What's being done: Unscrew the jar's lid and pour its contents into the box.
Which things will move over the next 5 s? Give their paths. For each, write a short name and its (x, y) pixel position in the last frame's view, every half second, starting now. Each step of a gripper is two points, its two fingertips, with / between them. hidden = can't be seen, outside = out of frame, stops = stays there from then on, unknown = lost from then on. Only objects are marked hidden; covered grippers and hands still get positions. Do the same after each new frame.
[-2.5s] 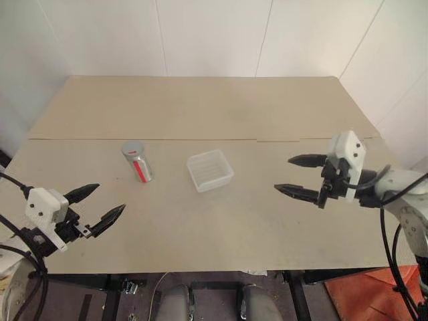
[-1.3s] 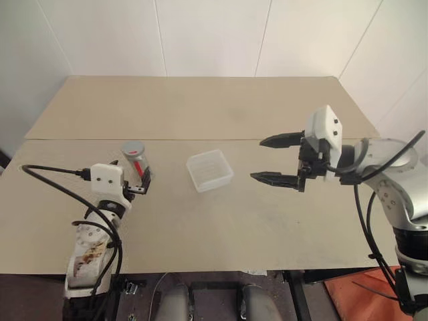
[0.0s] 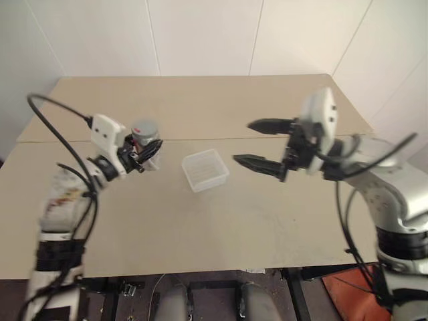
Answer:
silver jar with red stripe: (148, 148) (183, 155) (195, 159) (192, 162) (191, 159) (187, 155) (179, 155) (184, 154) (180, 153) (182, 154) (184, 154)
gray lid with red mark: (144, 129) (181, 135) (193, 138) (188, 139) (187, 136) (184, 134) (176, 133) (181, 133) (177, 131) (179, 132) (181, 132)
left gripper: (139, 133)/(163, 140) (182, 138)/(195, 154) (198, 140)/(207, 162) (194, 142)/(204, 166) (194, 139)/(202, 162) (191, 137)/(197, 158) (184, 136)/(193, 156) (188, 136)/(197, 156) (184, 135)/(194, 154) (186, 135)/(195, 156) (189, 136)/(197, 157)
right gripper: (247, 126)/(232, 157) (209, 120)/(193, 149) (186, 121)/(177, 147) (171, 119)/(175, 153) (171, 116)/(170, 149) (182, 113)/(171, 143) (210, 111)/(200, 136) (172, 112)/(160, 141) (184, 112)/(167, 141) (184, 114)/(168, 149) (169, 112)/(155, 145)

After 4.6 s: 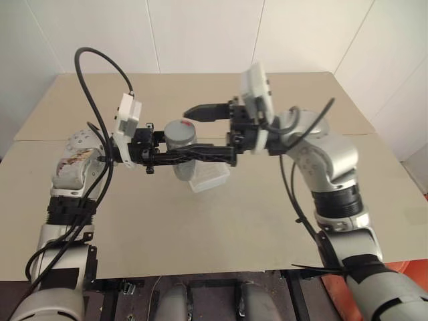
silver jar with red stripe: (183, 154) (184, 154) (181, 154) (181, 154) (179, 153) (173, 150) (172, 141) (185, 128) (205, 125) (185, 113) (165, 144)
gray lid with red mark: (180, 132) (181, 132) (178, 132) (179, 132) (201, 138) (238, 149) (263, 175) (265, 185) stops
left gripper: (187, 136)/(195, 157) (189, 136)/(198, 156) (186, 135)/(196, 156) (186, 135)/(195, 157) (183, 135)/(193, 156) (177, 134)/(188, 153) (175, 127)/(185, 144) (194, 118)/(192, 135) (211, 124)/(220, 130) (185, 109)/(200, 111) (156, 134)/(177, 139)
right gripper: (183, 115)/(167, 151) (165, 111)/(152, 143) (187, 112)/(177, 143) (183, 113)/(173, 146) (200, 123)/(188, 151) (240, 139)/(225, 157) (265, 163)/(251, 176) (264, 151)/(250, 171) (241, 144)/(230, 168) (240, 142)/(228, 165) (237, 140)/(225, 163)

